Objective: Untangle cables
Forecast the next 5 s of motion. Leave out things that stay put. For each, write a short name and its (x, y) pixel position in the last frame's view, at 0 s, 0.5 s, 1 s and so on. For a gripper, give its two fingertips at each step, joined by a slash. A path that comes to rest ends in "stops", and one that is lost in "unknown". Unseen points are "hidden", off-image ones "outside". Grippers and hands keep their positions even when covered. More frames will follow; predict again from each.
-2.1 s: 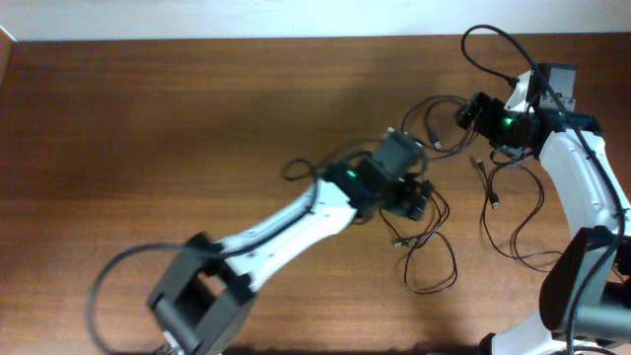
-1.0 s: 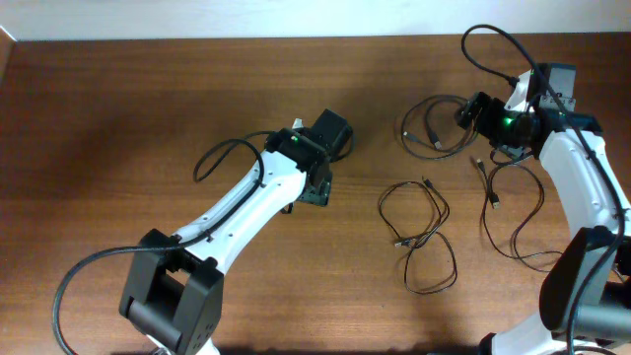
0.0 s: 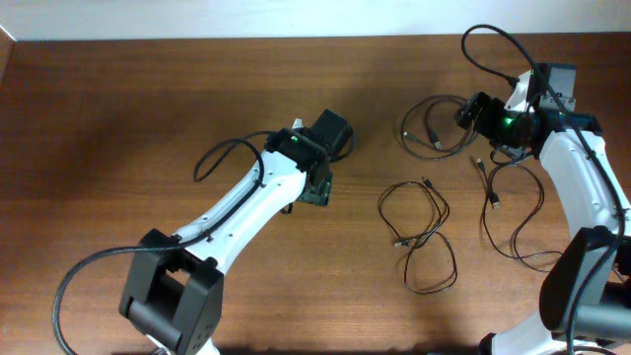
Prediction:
robot's left gripper: (263, 180)/(310, 190) (267, 146)/(319, 148) (254, 177)/(297, 179) (225, 216)/(268, 216) (224, 217)/(267, 218) (210, 232)/(255, 232) (179, 216)/(232, 218) stops

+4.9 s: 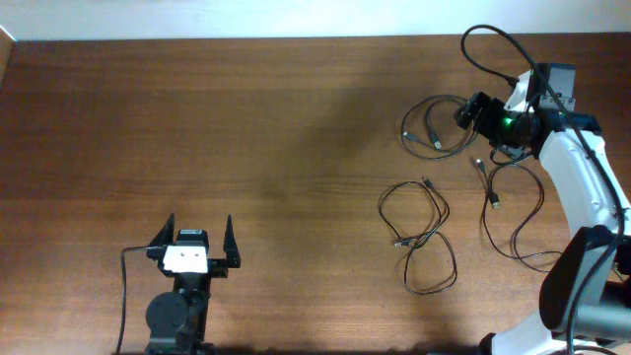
robot's right gripper: (456, 114)/(491, 136) (440, 90)/(483, 102) (502, 139)/(560, 130) (531, 258)/(593, 232) (471, 307)/(522, 309) (457, 331)/(503, 331) (471, 255)/(521, 237) (479, 237)/(533, 211) (437, 220)/(478, 208) (433, 221)/(474, 210) (432, 223)/(471, 214)

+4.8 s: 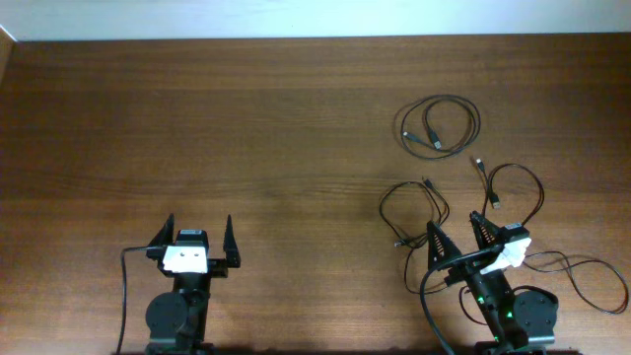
robot's right gripper: (432, 223)/(471, 214) (432, 223)/(471, 214) (428, 226)/(474, 211) (446, 219)/(499, 209) (452, 217)/(506, 211) (452, 217)/(506, 211) (453, 216)/(506, 211) (443, 219)/(495, 210) stops

